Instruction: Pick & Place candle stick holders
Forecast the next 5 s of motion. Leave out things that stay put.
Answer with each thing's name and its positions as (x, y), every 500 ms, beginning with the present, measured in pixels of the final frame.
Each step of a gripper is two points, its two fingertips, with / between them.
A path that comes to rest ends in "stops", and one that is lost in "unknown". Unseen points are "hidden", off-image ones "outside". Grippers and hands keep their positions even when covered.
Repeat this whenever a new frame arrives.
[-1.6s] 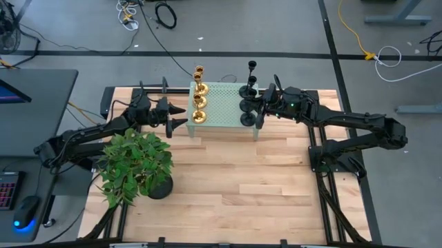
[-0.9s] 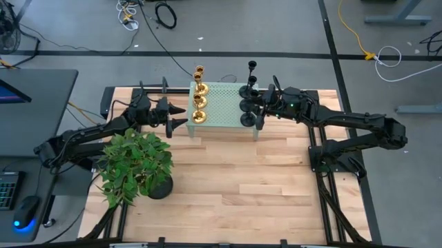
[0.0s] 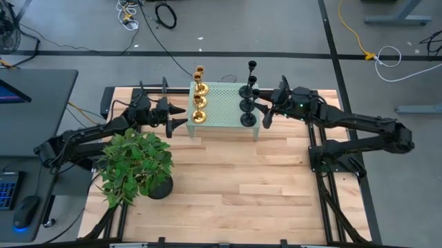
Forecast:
robot's left gripper: (186, 111)/(188, 120) (186, 111)/(188, 120) (186, 110)/(188, 119) (186, 109)/(188, 118) (186, 109)/(188, 118) (186, 114)/(188, 123) (179, 119)/(182, 126) (174, 122)/(179, 129) (177, 128)/(180, 137) (178, 132)/(181, 141) (178, 132)/(181, 141)
robot's right gripper: (252, 103)/(256, 96) (259, 106)/(262, 99) (259, 125)/(260, 118) (259, 140)/(259, 134) (261, 144)/(261, 138) stops

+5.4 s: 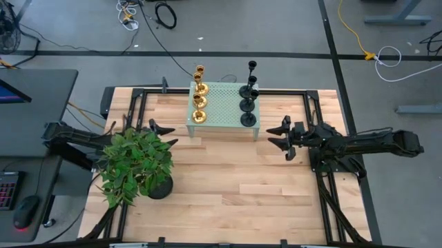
robot's left gripper: (177, 130)/(180, 140) (164, 120)/(166, 129) (163, 119)/(165, 129) (163, 119)/(165, 129) (163, 119)/(165, 129) (163, 119)/(165, 129) (163, 119)/(165, 128) (169, 123)/(170, 133) (174, 140)/(173, 150) (174, 148)/(171, 158) (174, 147)/(171, 158)
robot's right gripper: (267, 139)/(266, 131) (287, 134)/(285, 126) (323, 130)/(318, 121) (326, 138)/(320, 128) (292, 143)/(291, 134) (279, 146)/(279, 138) stops

